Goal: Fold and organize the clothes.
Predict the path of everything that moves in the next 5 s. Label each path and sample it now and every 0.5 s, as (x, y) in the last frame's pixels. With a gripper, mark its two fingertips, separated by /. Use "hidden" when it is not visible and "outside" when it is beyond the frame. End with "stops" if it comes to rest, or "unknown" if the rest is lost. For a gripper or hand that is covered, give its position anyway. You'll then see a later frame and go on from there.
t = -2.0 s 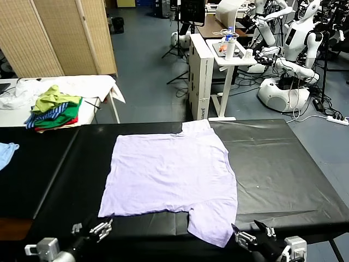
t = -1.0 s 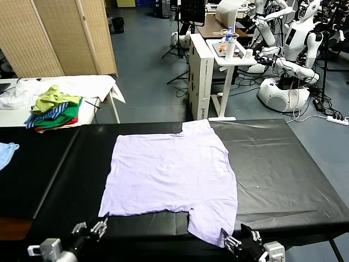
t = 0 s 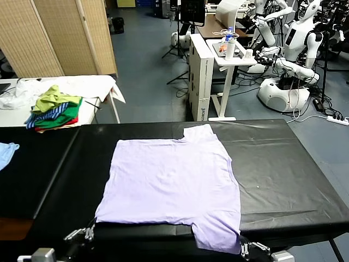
lavender T-shirt: (176, 184) (175, 180) (173, 169) (173, 167) (173, 166) (172, 166) (172, 166) (172, 168) (171, 180) (169, 187) (169, 188)
robot's left gripper: (101, 184)/(104, 184) (106, 177)/(109, 177) (103, 177)/(105, 177) (104, 179)/(106, 180) (107, 193)/(109, 193) (96, 195)/(118, 196) (95, 198)/(112, 199) (92, 214)/(95, 214) (86, 224)/(89, 224) (90, 199)/(93, 199) (92, 167)/(113, 165)
robot's right gripper: (233, 219)/(230, 220) (231, 187)/(229, 187) (227, 168)/(225, 168) (222, 163)/(220, 164) (222, 165)/(219, 166) (237, 174)/(217, 180) (238, 183)/(220, 188) (229, 187)/(227, 188) (235, 203)/(233, 203) (238, 212)/(231, 215) (243, 198)/(221, 207)

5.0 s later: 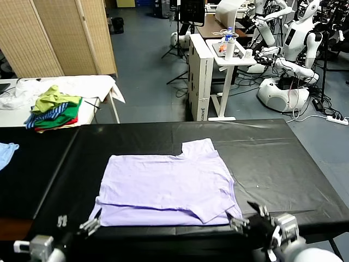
lavender T-shirt: (169, 188) (169, 188) (169, 188) (169, 188) (169, 188) (169, 188) (168, 187) (168, 187) (171, 191) (167, 199) (167, 200)
robot's left gripper: (92, 167)/(113, 165) (95, 160)/(113, 158) (99, 156)/(117, 155) (103, 157)/(120, 156) (104, 158)/(122, 157) (108, 155)/(115, 155) (106, 156)/(108, 156) (107, 165)/(109, 166) (101, 177)/(104, 178) (100, 190)/(102, 190) (99, 196)/(101, 197)
robot's right gripper: (243, 198)/(221, 207) (241, 157)/(221, 162) (232, 145)/(214, 148) (225, 142)/(208, 145) (222, 145)/(206, 148) (217, 147)/(208, 148) (213, 145)/(211, 145) (216, 138)/(215, 138) (224, 148)/(222, 148) (227, 177)/(225, 177) (226, 183)/(224, 183)

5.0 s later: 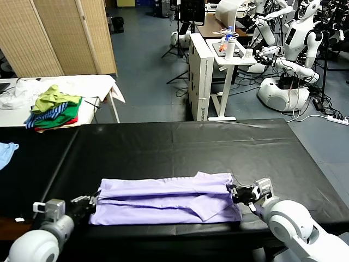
lavender T-shirt: (167, 200) (166, 201) (166, 201) (166, 201) (166, 201) (166, 201) (166, 194) (165, 190) (164, 190) (160, 190) (153, 190)
robot's left gripper: (99, 196)/(101, 197) (91, 189)/(95, 189) (88, 184)/(109, 182) (88, 186)/(109, 184) (93, 183)/(113, 181) (95, 181)/(111, 179) (101, 174)/(103, 173) (94, 178)/(98, 177) (90, 192)/(110, 187) (95, 195)/(114, 189) (84, 185)/(88, 185)
robot's right gripper: (226, 183)/(224, 183) (224, 185)/(222, 186) (234, 175)/(214, 183) (234, 169)/(215, 172) (232, 172)/(216, 174) (229, 173)/(217, 174) (223, 168)/(221, 169) (226, 164)/(217, 165) (235, 162)/(216, 165) stops

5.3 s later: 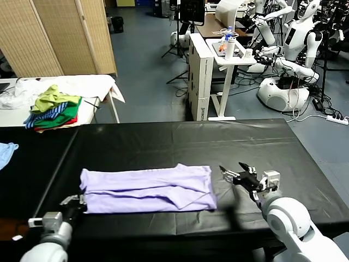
lavender T-shirt: (149, 190) (134, 191) (147, 189) (157, 188) (162, 187) stops
robot's left gripper: (64, 182)/(68, 182) (113, 179)/(116, 179) (150, 178)/(153, 177) (171, 175)/(174, 175) (180, 174)/(183, 173) (182, 177)/(185, 177) (157, 169)/(174, 167) (127, 172)/(148, 171) (122, 175)/(143, 174) (117, 177)/(138, 176) (119, 179)/(139, 177)
robot's right gripper: (237, 160)/(217, 163) (240, 162)/(220, 164) (248, 169)/(228, 171) (250, 176)/(229, 179) (249, 179)/(228, 181) (249, 179)/(228, 181) (243, 178)/(223, 181) (216, 174)/(197, 180) (191, 172)/(174, 185) (201, 175)/(184, 189) (214, 177)/(195, 188)

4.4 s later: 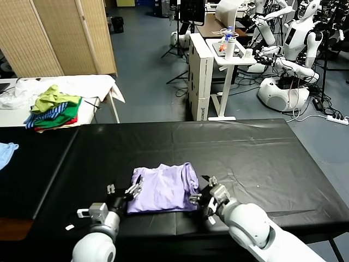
lavender T-shirt: (164, 188) (164, 189) (164, 189) (165, 189) (165, 189) (157, 187) (131, 183) (95, 179) (89, 177) (125, 184) (131, 187)
robot's left gripper: (118, 176)/(139, 175) (117, 179)/(138, 177) (123, 182)/(142, 178) (125, 185)/(143, 178) (129, 187)/(143, 180) (130, 180)/(133, 179) (101, 171)/(103, 171) (54, 156)/(57, 156) (103, 163)/(105, 163) (155, 177)/(160, 177) (135, 170)/(157, 172)
robot's right gripper: (197, 174)/(180, 189) (213, 175)/(194, 187) (218, 172)/(198, 181) (222, 172)/(201, 179) (222, 172)/(202, 180) (222, 173)/(202, 181) (224, 173)/(203, 181) (222, 176)/(202, 183) (221, 179)/(201, 186) (220, 184)/(200, 191) (201, 187)/(182, 190)

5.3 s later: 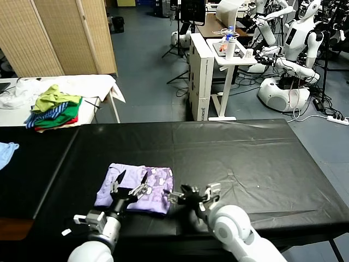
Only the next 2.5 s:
lavender T-shirt: (135, 189) (147, 188) (158, 186) (165, 186) stops
robot's left gripper: (125, 171)/(147, 172) (120, 171)/(142, 172) (117, 172)/(139, 172) (114, 172)/(136, 172) (104, 185)/(127, 185) (97, 201)/(122, 199)
robot's right gripper: (184, 183)/(165, 187) (169, 186)/(162, 188) (191, 181)/(190, 181) (214, 171)/(194, 178) (230, 165)/(208, 173) (245, 179)/(222, 186)

